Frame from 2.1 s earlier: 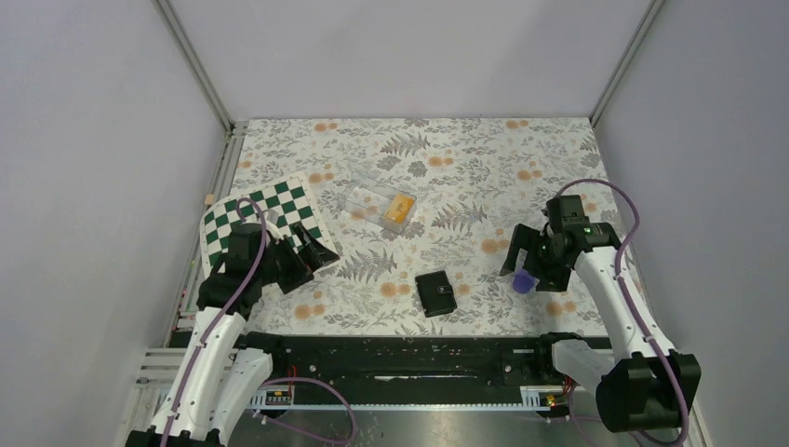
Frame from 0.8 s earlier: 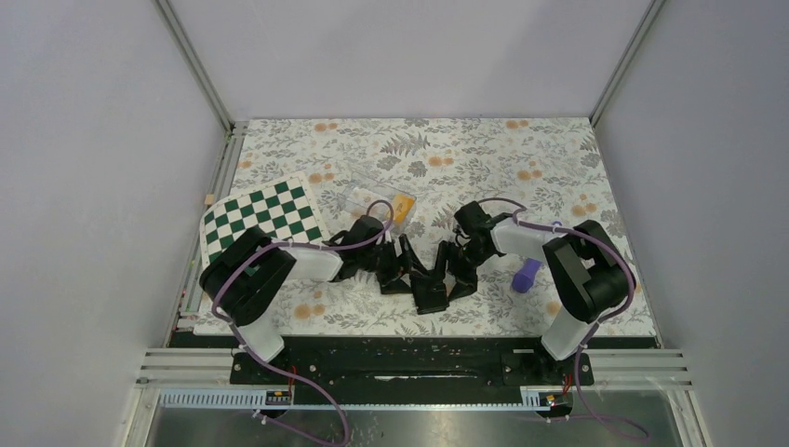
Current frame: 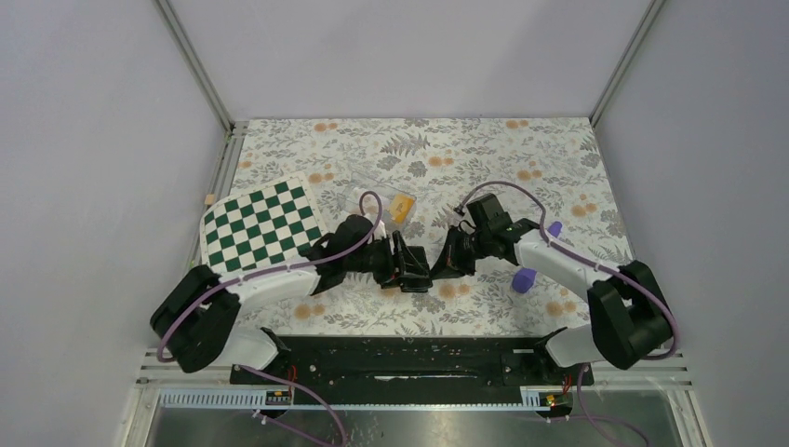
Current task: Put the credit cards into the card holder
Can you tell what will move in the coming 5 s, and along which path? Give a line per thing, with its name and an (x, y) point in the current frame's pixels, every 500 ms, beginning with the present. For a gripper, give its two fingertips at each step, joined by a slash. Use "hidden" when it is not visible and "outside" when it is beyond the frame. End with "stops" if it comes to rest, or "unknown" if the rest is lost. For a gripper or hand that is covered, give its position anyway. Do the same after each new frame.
black card holder: (414, 270) (412, 263) (413, 263) (415, 266) (419, 262) (411, 261) (399, 260) (392, 267) (389, 267) (388, 273) (385, 278)
robot's left gripper: (416, 281)/(428, 274) (407, 273)/(417, 268) (407, 275)/(411, 273) (402, 276)/(415, 268) (410, 269)/(415, 265) (403, 267)/(404, 266) (389, 267)/(390, 267) (386, 273)/(387, 273) (383, 271)/(384, 271) (381, 278)/(382, 278) (379, 282)/(380, 282)
robot's right gripper: (429, 276)/(429, 276) (428, 269)/(428, 269) (429, 271)/(429, 271) (429, 272)/(429, 272) (428, 272)/(428, 272) (423, 266)/(434, 272) (402, 262)/(428, 263) (395, 271)/(418, 270) (431, 281)/(441, 280) (408, 268)/(429, 266) (381, 272)/(399, 269)

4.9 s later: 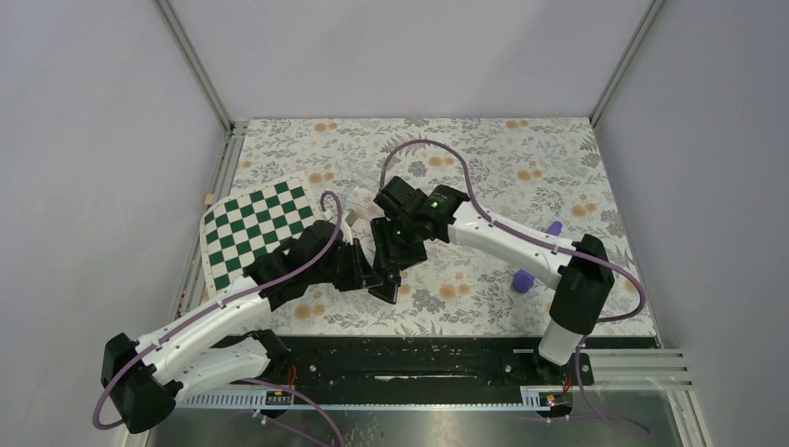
black card holder: (386, 278) (380, 281) (387, 274) (385, 281) (385, 280) (387, 281) (395, 287) (403, 300) (405, 312) (399, 319) (408, 315)
robot's left gripper: (380, 281)/(381, 281) (377, 285)/(378, 285) (381, 280)/(382, 280) (379, 288)/(380, 287) (380, 286)/(380, 286) (381, 286)/(381, 285) (364, 275)/(388, 271) (374, 253)/(393, 281) (408, 276)/(403, 310) (406, 279)/(397, 319) (407, 292)/(401, 316)
robot's right gripper: (381, 271)/(400, 267) (390, 278)/(400, 276) (442, 284)/(454, 282) (416, 282)/(442, 283) (399, 282)/(411, 283) (405, 283)/(405, 283) (416, 267)/(416, 267) (415, 286)/(415, 286) (416, 292)/(416, 292) (414, 291)/(414, 291) (413, 283)/(413, 283)

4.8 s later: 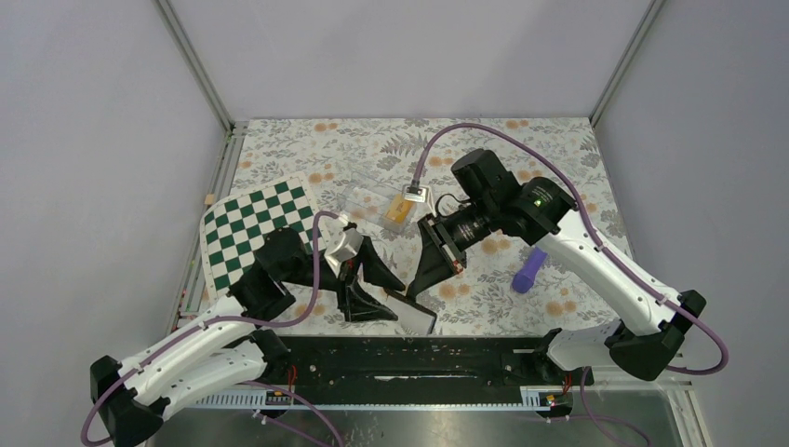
black card holder: (412, 314) (401, 317) (399, 298) (409, 287) (415, 278) (418, 275) (418, 277) (417, 277) stops
robot's left gripper: (406, 289)/(400, 314) (407, 300)/(407, 301) (409, 280)/(409, 281) (416, 261)/(416, 261) (386, 247)/(403, 262) (370, 280)/(392, 289) (374, 282)/(394, 290) (383, 276)/(397, 287) (375, 276)/(393, 284) (380, 277)/(395, 284) (386, 273)/(398, 282)
robot's right gripper: (413, 288)/(413, 288) (409, 281)/(409, 281) (421, 278)/(433, 264) (412, 276)/(419, 267) (413, 266)/(413, 266) (418, 263)/(418, 263) (418, 264)/(418, 264) stops

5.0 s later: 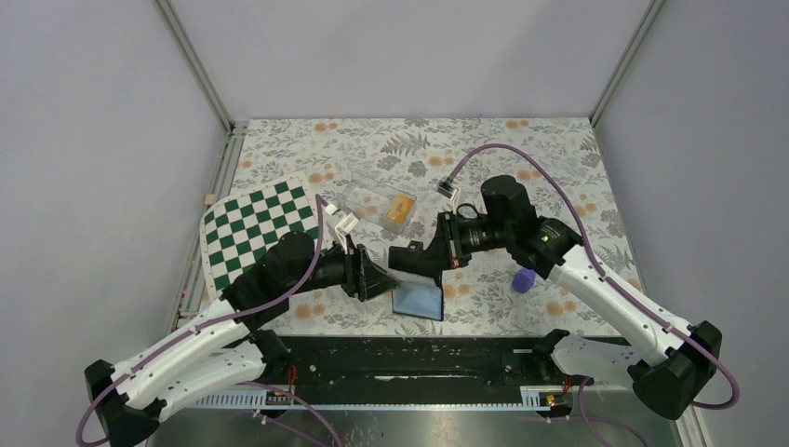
robot's left gripper: (388, 273)/(399, 282) (399, 267)/(406, 277) (371, 272)/(389, 283) (372, 277)/(387, 285) (383, 274)/(394, 283) (386, 270)/(397, 283) (378, 273)/(393, 285) (372, 270)/(389, 282) stops

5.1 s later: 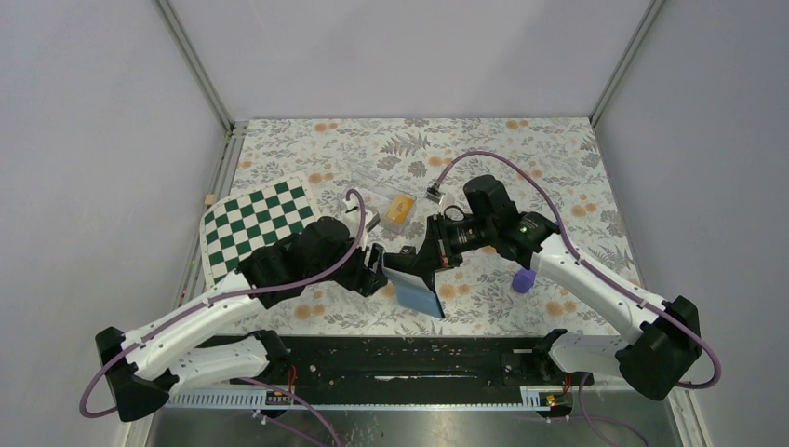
black card holder: (413, 284) (415, 286) (411, 283) (408, 279) (408, 279) (418, 294) (422, 301) (427, 292) (423, 283) (420, 292) (429, 300)
robot's left gripper: (367, 268)/(386, 280) (379, 265)/(397, 280) (386, 270)/(403, 285) (395, 278)/(396, 279) (394, 281)/(394, 281) (407, 299)/(407, 299) (406, 304)/(408, 306) (373, 264)/(397, 279) (368, 258)/(395, 269) (368, 258)/(396, 268) (366, 268)/(397, 273)
robot's right gripper: (409, 273)/(409, 273) (409, 274)/(409, 274) (403, 268)/(403, 268) (402, 266)/(403, 266) (414, 255)/(434, 248) (415, 283)/(435, 271) (414, 291)/(414, 291) (427, 275)/(427, 275) (419, 266)/(419, 266) (425, 282)/(425, 282) (435, 280)/(460, 295)

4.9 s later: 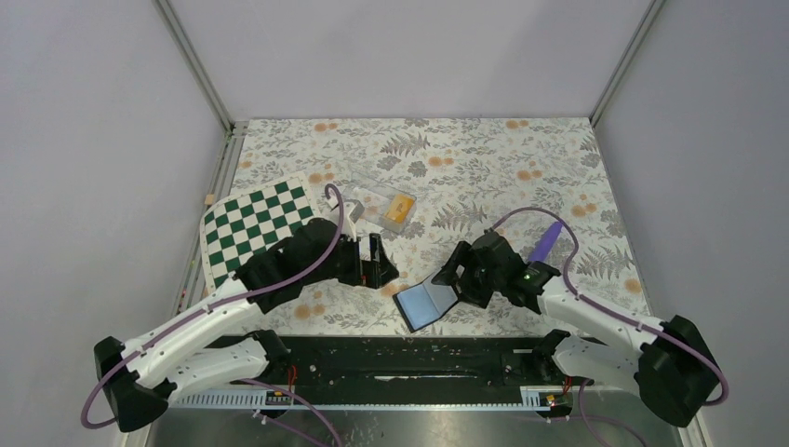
clear plastic box with orange cards: (380, 205) (380, 205) (380, 205) (380, 205) (380, 205) (380, 205) (380, 205) (379, 207) (386, 222) (402, 239) (407, 243)
robot's left gripper: (366, 266)/(397, 272) (370, 298)/(400, 295) (382, 316)/(406, 307) (404, 298)/(420, 294) (395, 279)/(418, 278) (345, 241)/(369, 236) (348, 259)/(370, 254) (347, 261)/(369, 256) (348, 264)/(370, 259) (355, 262)/(376, 256) (390, 245)/(404, 240)
robot's right gripper: (433, 280)/(457, 295) (440, 282)/(458, 285) (440, 297)/(452, 300) (445, 290)/(458, 294) (435, 266)/(460, 272) (391, 219)/(414, 225) (402, 215)/(417, 219) (408, 216)/(410, 216) (425, 223)/(425, 223) (444, 244)/(445, 244) (445, 228)/(457, 231)

